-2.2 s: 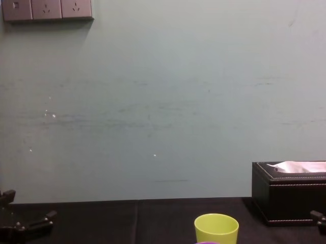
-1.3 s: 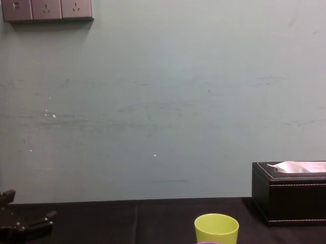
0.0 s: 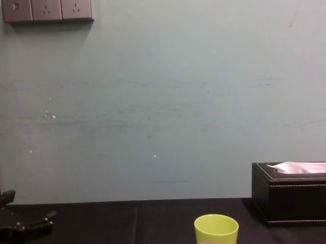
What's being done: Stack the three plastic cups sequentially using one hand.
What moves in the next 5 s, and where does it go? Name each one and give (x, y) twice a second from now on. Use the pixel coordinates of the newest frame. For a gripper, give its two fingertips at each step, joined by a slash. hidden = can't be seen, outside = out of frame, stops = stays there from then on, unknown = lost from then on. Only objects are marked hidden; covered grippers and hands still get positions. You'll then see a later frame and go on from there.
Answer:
blue plastic cup: hidden hidden hidden hidden hidden hidden hidden hidden hidden (297, 222) (268, 197)
right gripper: outside outside outside outside outside outside outside outside outside (266, 204)/(292, 194) (242, 191)/(268, 182)

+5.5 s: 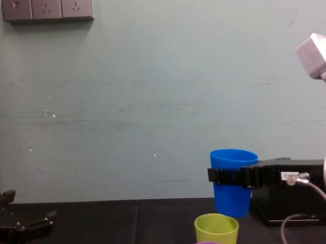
blue plastic cup: (233, 182) (224, 187) (217, 192) (214, 196) (214, 201) (216, 207) (216, 209) (216, 220) (216, 236) stops
right gripper: (209, 174)/(234, 167) (200, 180)/(226, 173) (194, 185)/(220, 177) (191, 190)/(217, 182) (191, 196)/(217, 187) (192, 201)/(218, 193) (193, 204)/(219, 195) (192, 204)/(222, 194) (194, 196)/(230, 185) (220, 198)/(255, 186) (249, 220)/(283, 204)

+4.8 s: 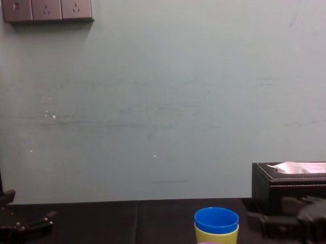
purple plastic cup: (207, 243) (207, 243) (207, 243) (207, 243) (207, 243) (207, 243) (207, 243) (208, 243) (209, 243) (210, 243) (207, 228)
right gripper: (249, 220)/(283, 204) outside outside outside outside outside outside outside outside outside (186, 219)/(216, 204)

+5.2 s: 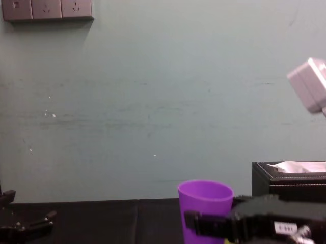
purple plastic cup: (205, 218) (207, 177) (216, 176) (218, 186) (219, 195) (217, 202) (217, 220) (216, 230) stops
right gripper: (186, 219)/(216, 204) (189, 173)/(218, 165) (199, 172)/(226, 164) (200, 182)/(226, 174) (201, 192)/(228, 183) (200, 200)/(226, 191) (197, 203)/(230, 191) (200, 194)/(237, 183) (232, 191)/(272, 184) (275, 203)/(318, 202) (287, 236)/(325, 237)

